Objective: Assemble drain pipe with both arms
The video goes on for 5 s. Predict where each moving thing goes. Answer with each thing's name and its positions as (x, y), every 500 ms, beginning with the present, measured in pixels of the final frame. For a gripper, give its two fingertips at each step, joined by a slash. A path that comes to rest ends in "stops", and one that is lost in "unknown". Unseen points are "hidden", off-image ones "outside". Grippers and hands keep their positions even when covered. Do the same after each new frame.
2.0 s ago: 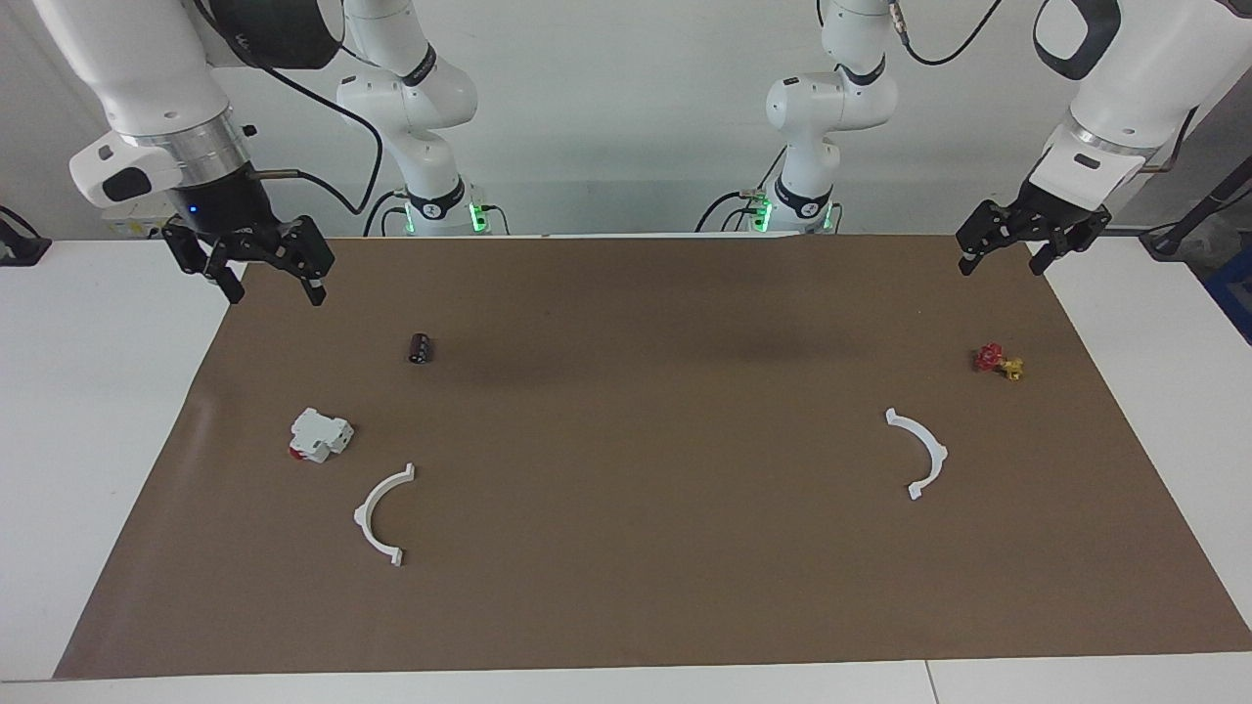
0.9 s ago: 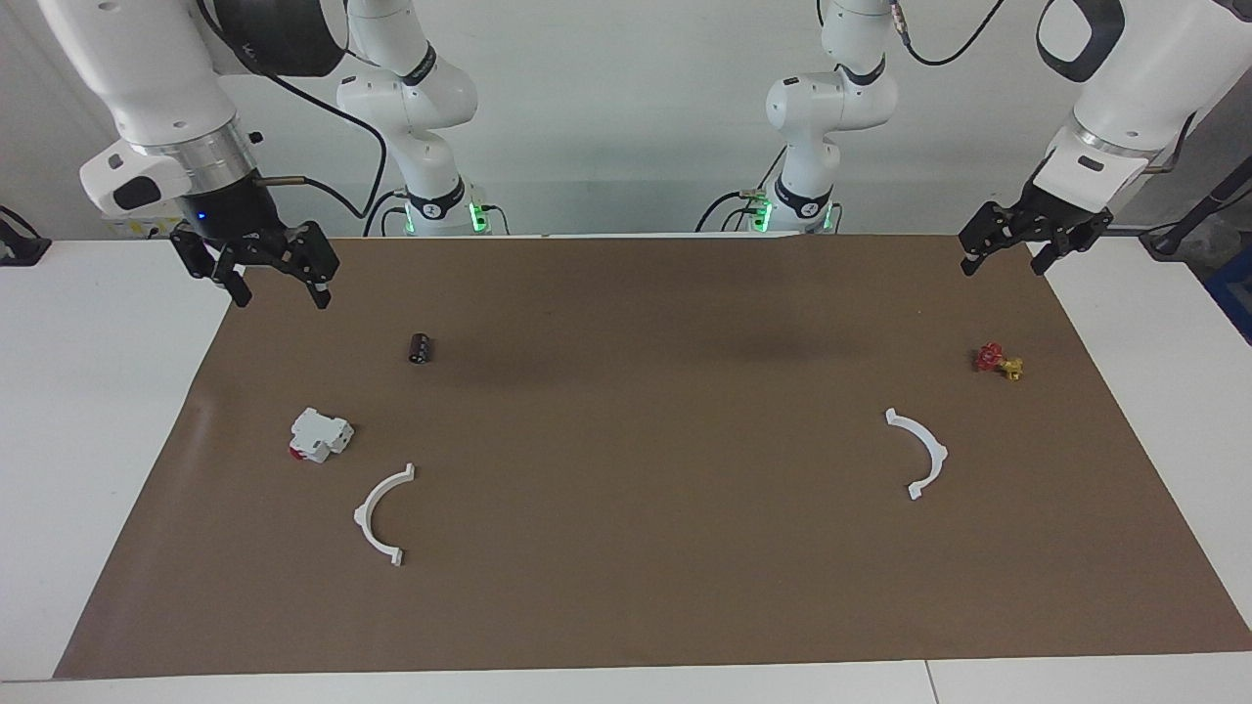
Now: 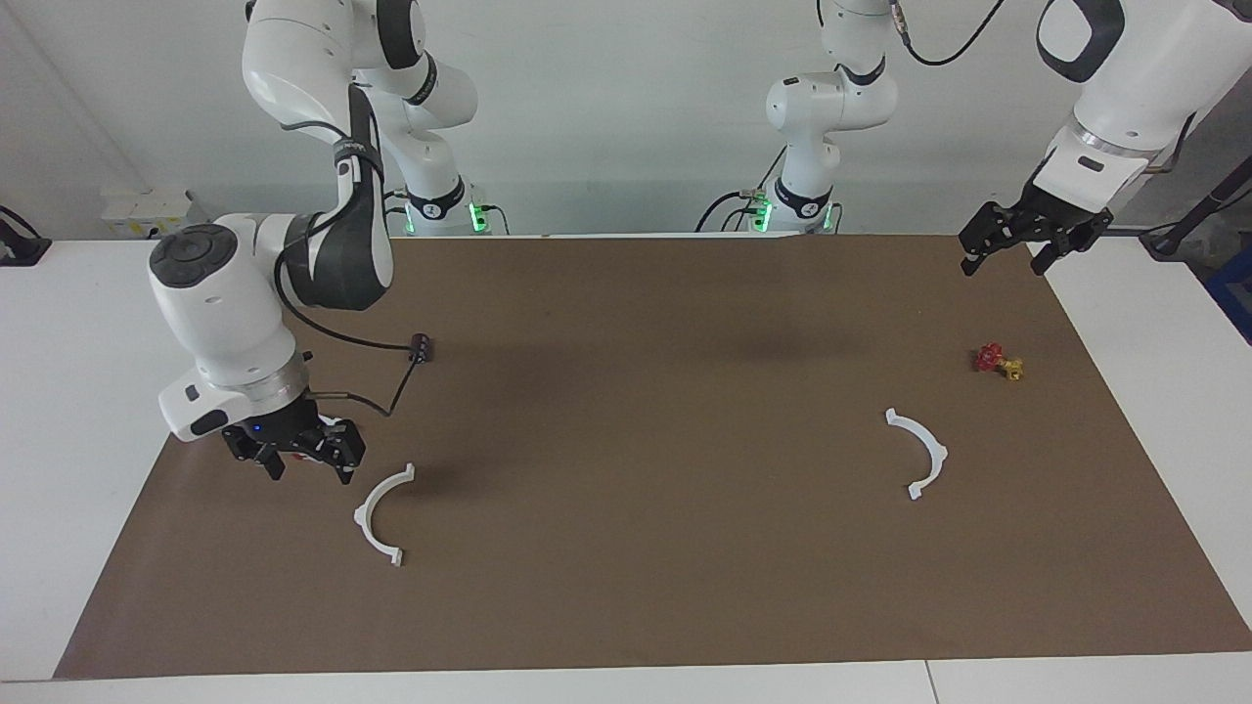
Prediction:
white half-ring pipe clamp: (381, 514) (381, 514) (381, 514) (381, 514) (381, 514) (381, 511) (380, 507) (386, 506) (428, 498) (500, 485) (595, 467)
robot's left gripper: (972, 269)/(1037, 267) (970, 269)/(1035, 268) (972, 270)/(1037, 269) (974, 290)/(1039, 288) (951, 365)/(1012, 362) (937, 414)/(995, 411) (924, 442)/(978, 439) (926, 459)/(975, 455) (923, 458)/(962, 455) (934, 458)/(945, 457) (941, 458)/(953, 457)
robot's right gripper: (280, 480)/(344, 485) (319, 508)/(370, 508) (335, 509)/(376, 509) (346, 508)/(380, 508) (348, 507)/(377, 508) (353, 507)/(373, 508) (361, 508)/(366, 508) (356, 507)/(361, 507) (413, 487)/(418, 488) (485, 472)/(490, 475) (578, 455)/(583, 456)

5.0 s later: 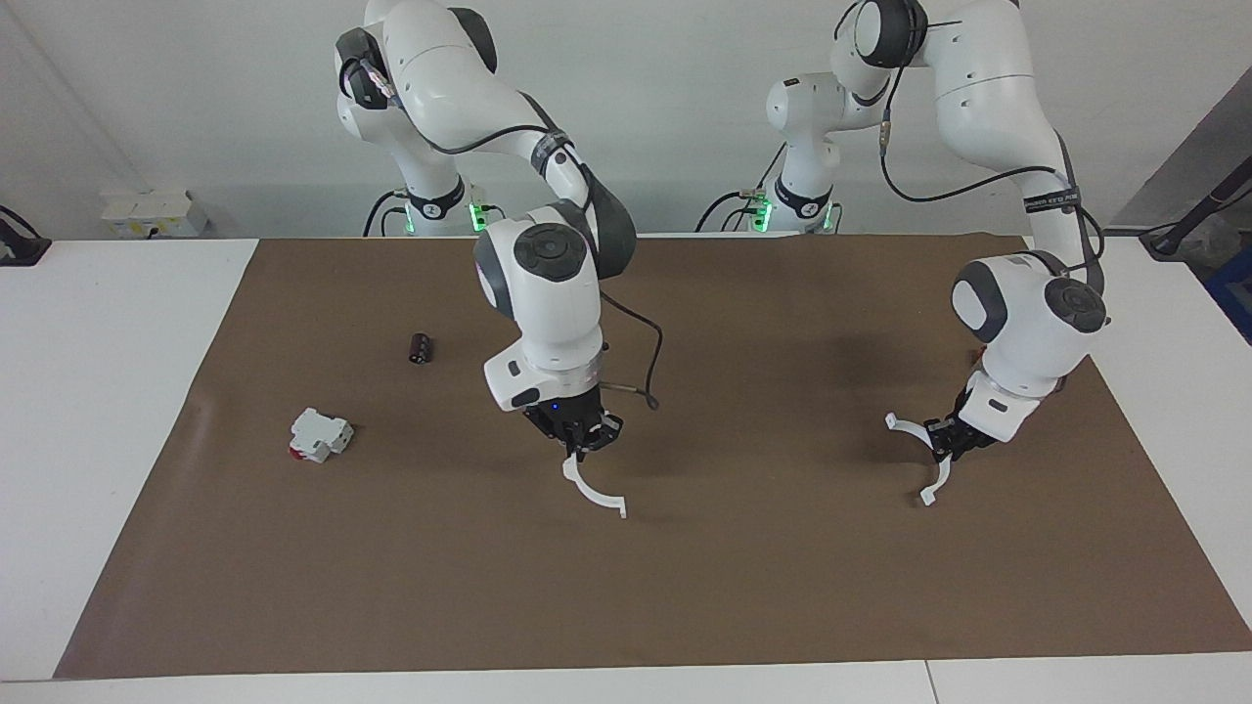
white half-ring pipe clamp: (591, 467) (652, 460) (675, 460) stops
white half-ring pipe clamp: (921, 456) (933, 448) (927, 440) (921, 439) (892, 438) (841, 443) (792, 458) (761, 467) (739, 469) (733, 469) (728, 469)
robot's left gripper: (941, 458)/(952, 457) (954, 451)/(966, 450) (948, 443)/(960, 442) (945, 441)/(957, 440) (914, 443)/(926, 444) (843, 451)/(856, 452) (793, 470)/(806, 471) (778, 475)/(790, 476) (746, 476)/(757, 477) stops
robot's right gripper: (573, 456)/(578, 457) (634, 448)/(639, 450) (659, 449)/(664, 450) (659, 451)/(663, 453) (654, 451)/(666, 456) (635, 446)/(677, 462) (568, 452)/(615, 469) (391, 407)/(450, 417) (277, 311)/(344, 323) (263, 283)/(329, 294) (215, 288)/(283, 299)

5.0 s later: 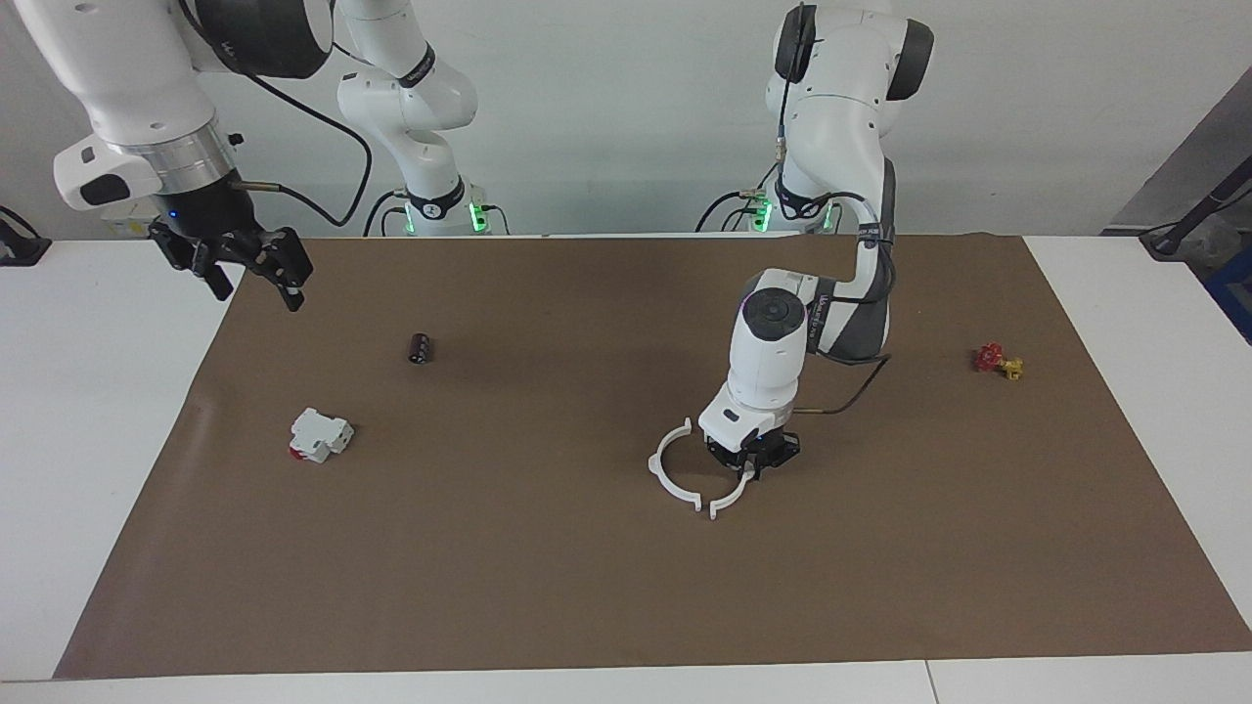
robot's left gripper: (742, 476)/(754, 476) (742, 475)/(754, 475) (742, 474)/(754, 474) (741, 474)/(753, 474) (731, 465)/(744, 465) (731, 465)/(743, 465) (731, 465)/(743, 465) (718, 464)/(730, 463) (706, 470)/(747, 468) (786, 457)/(847, 457) (901, 382)/(965, 389)
robot's right gripper: (216, 290)/(283, 300) (245, 264)/(313, 270) (278, 263)/(346, 266) (274, 264)/(344, 265) stops

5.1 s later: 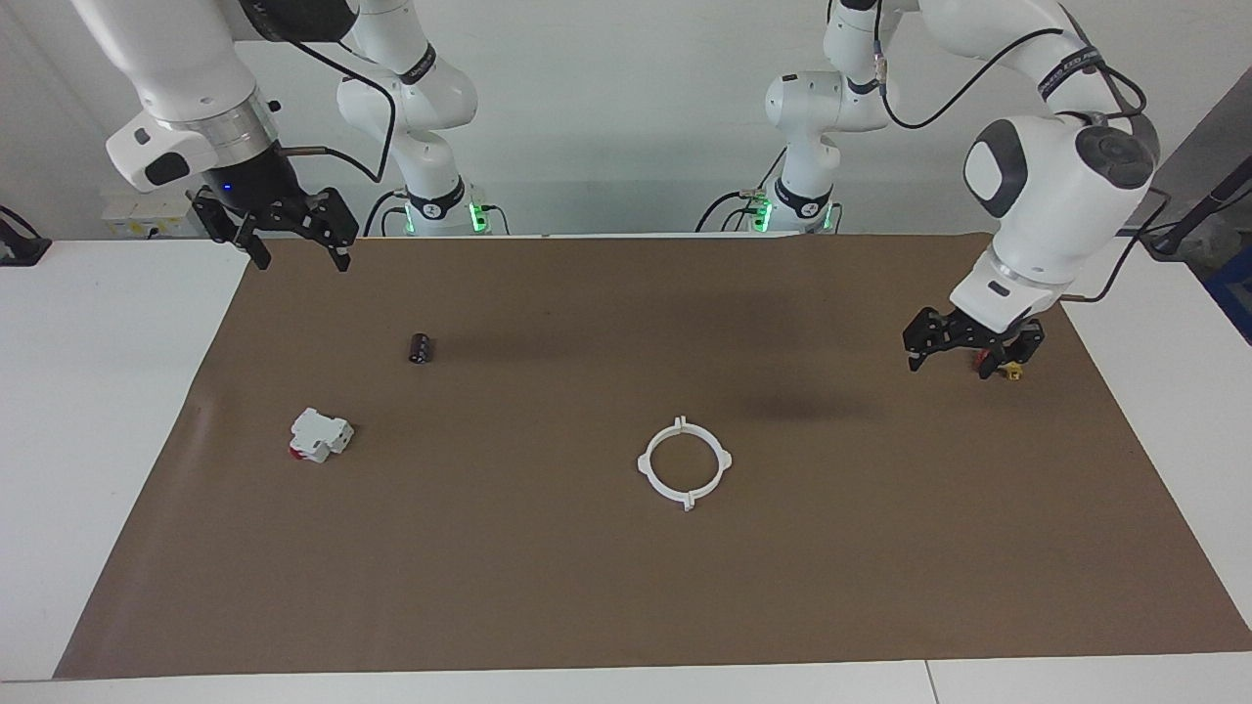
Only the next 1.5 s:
robot's left gripper: (917, 366)/(982, 373) (964, 294)/(1032, 298) (971, 270)/(1040, 274) (971, 268)/(1038, 271)

